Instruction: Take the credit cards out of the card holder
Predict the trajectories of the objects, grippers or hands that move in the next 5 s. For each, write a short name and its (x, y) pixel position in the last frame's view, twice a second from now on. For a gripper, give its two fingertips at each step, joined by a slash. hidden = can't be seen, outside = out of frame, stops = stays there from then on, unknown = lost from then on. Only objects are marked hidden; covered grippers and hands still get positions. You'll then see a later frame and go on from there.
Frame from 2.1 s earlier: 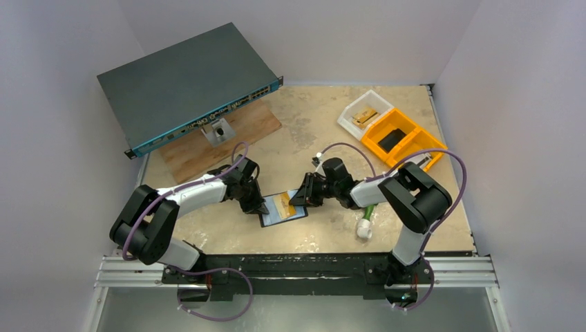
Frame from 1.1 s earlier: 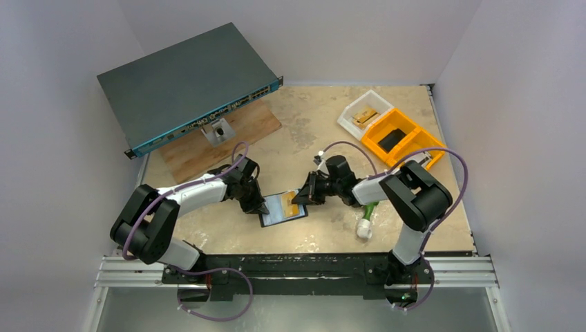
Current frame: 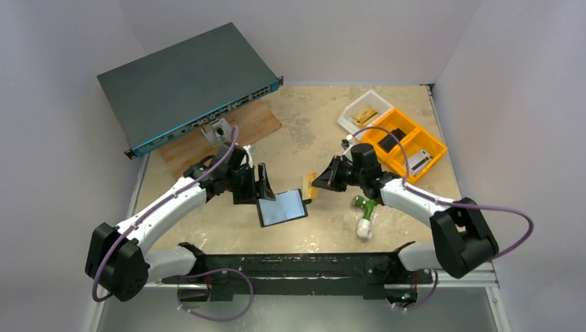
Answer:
gold credit card: (309, 186) (349, 143) (363, 120) (365, 116) (363, 118) hidden hidden (362, 119) stops
robot's left gripper: (257, 201)/(274, 198) (258, 203)/(276, 202) (259, 203)/(277, 203) (259, 203)/(277, 203) (259, 203)/(277, 203) (252, 203)/(271, 201) (244, 208)/(263, 204) (239, 208)/(257, 202) (239, 212)/(257, 205) (242, 214)/(258, 207) (253, 213)/(259, 210)
robot's right gripper: (313, 183)/(314, 183) (353, 141)/(354, 142) (372, 111)/(372, 112) (369, 108)/(370, 109) (366, 99)/(372, 108) (337, 112)/(350, 122) (294, 174)/(309, 177) (278, 210)/(291, 207) (268, 207)/(279, 204) (272, 209)/(276, 208) (275, 210)/(275, 209)

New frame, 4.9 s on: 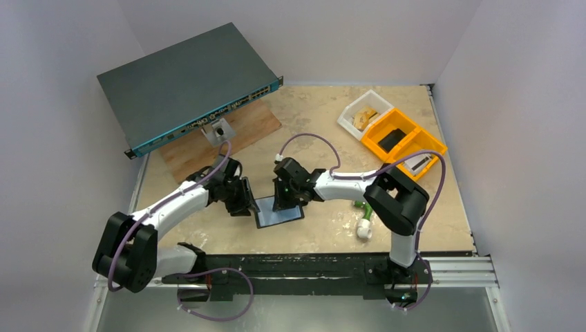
robot's left gripper: (251, 213)/(259, 210) (258, 213)/(259, 213) (260, 213)/(261, 213) (260, 214)/(261, 214) (260, 215)/(263, 214) (260, 213)/(266, 212) (266, 209)/(271, 208) (271, 207)/(272, 207) (274, 207)/(276, 207) (285, 208)/(291, 207) (292, 207)/(298, 205)
robot's right gripper: (275, 209)/(276, 209) (275, 210)/(275, 210) (274, 210)/(275, 210) (274, 210)/(275, 210) (274, 210)/(275, 210) (274, 210)/(275, 210) (274, 210)/(275, 210) (276, 212)/(279, 212) (281, 199)/(287, 199) (296, 192)/(302, 193) (300, 194)/(305, 195)

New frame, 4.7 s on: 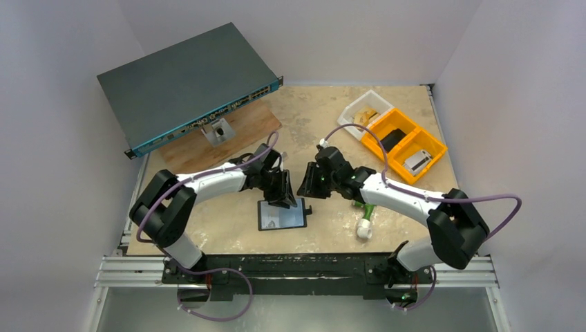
robot's left gripper: (290, 206)/(296, 205) (290, 204)/(297, 203) (273, 210)/(276, 209) (261, 210)/(262, 210) stops
robot's right gripper: (298, 193)/(304, 194) (300, 195)/(306, 196) (295, 199)/(300, 199) (272, 209)/(275, 209) (274, 213)/(277, 213) (276, 213)/(282, 214) (274, 212)/(279, 213) (277, 212)/(281, 213) (277, 212)/(279, 214) (279, 212)/(280, 212) (283, 211)/(284, 212)

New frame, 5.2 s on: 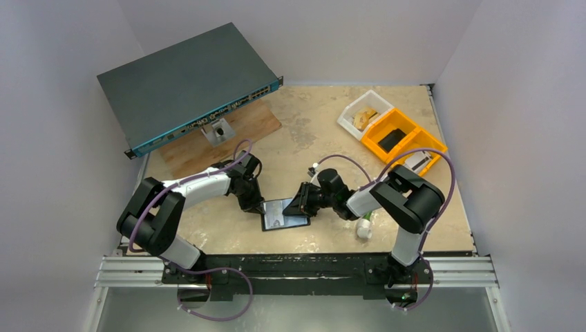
silver credit card: (276, 215) (276, 215) (277, 214) (281, 214) (281, 214) (282, 214) (282, 214) (285, 213) (292, 211) (299, 207) (305, 195)
robot's left gripper: (264, 212)/(264, 212) (264, 212)/(264, 212) (263, 212)/(264, 212) (263, 212)/(264, 212) (263, 212)/(264, 212) (264, 212)/(265, 212) (265, 212)/(265, 212) (264, 212)/(265, 212) (264, 212)/(264, 212) (264, 212)/(265, 212) (257, 202)/(275, 198)
robot's right gripper: (283, 211)/(285, 213) (281, 211)/(282, 212) (281, 212)/(282, 212) (288, 211)/(289, 211) (293, 210)/(293, 210) (291, 208)/(294, 210) (284, 210)/(287, 211) (285, 212)/(285, 212) (294, 209)/(295, 210) (302, 204)/(303, 205) (309, 194)/(309, 194)

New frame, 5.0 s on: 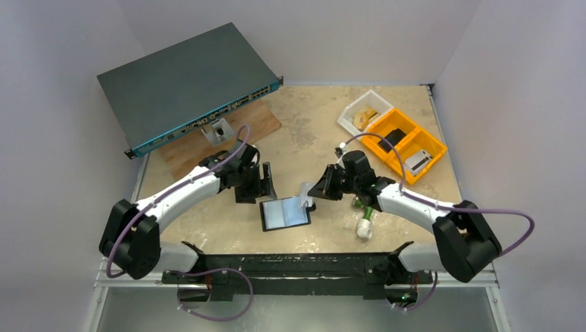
silver credit card: (306, 194) (343, 166) (390, 142) (413, 162) stops
robot's left gripper: (256, 201)/(275, 197) (251, 199)/(275, 199) (248, 199)/(272, 201) (247, 199)/(271, 201) (247, 199)/(271, 201) (246, 199)/(270, 200) (253, 214)/(266, 210) (258, 218)/(267, 215) (257, 219)/(265, 216) (258, 219)/(267, 215) (264, 217)/(275, 213)
robot's right gripper: (309, 193)/(310, 193) (340, 169)/(341, 170) (401, 140)/(402, 141) (424, 158)/(424, 158) (421, 157)/(426, 159) (414, 139)/(427, 146) (342, 159)/(356, 162) (309, 182)/(323, 183) (298, 197)/(311, 195) (300, 205)/(308, 204) (301, 206)/(304, 205)

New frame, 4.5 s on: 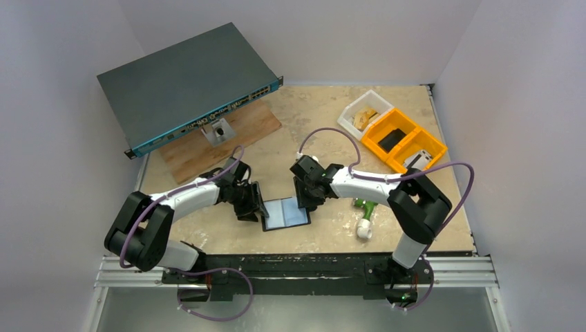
robot's left gripper: (258, 219)/(268, 215) (264, 217)/(275, 213) (265, 214)/(272, 211) (268, 211)/(276, 209) (271, 208)/(283, 205) (274, 206)/(286, 203) (280, 208)/(292, 203) (281, 209)/(294, 204) (278, 196)/(293, 193) (256, 175)/(280, 175) (234, 172)/(262, 171)
robot's right gripper: (300, 206)/(308, 204) (300, 206)/(304, 205) (297, 206)/(301, 205) (289, 208)/(296, 208) (285, 208)/(292, 208) (287, 200)/(295, 200) (295, 198)/(302, 199) (299, 201)/(306, 201) (299, 195)/(306, 196) (296, 177)/(310, 179) (292, 166)/(317, 169)

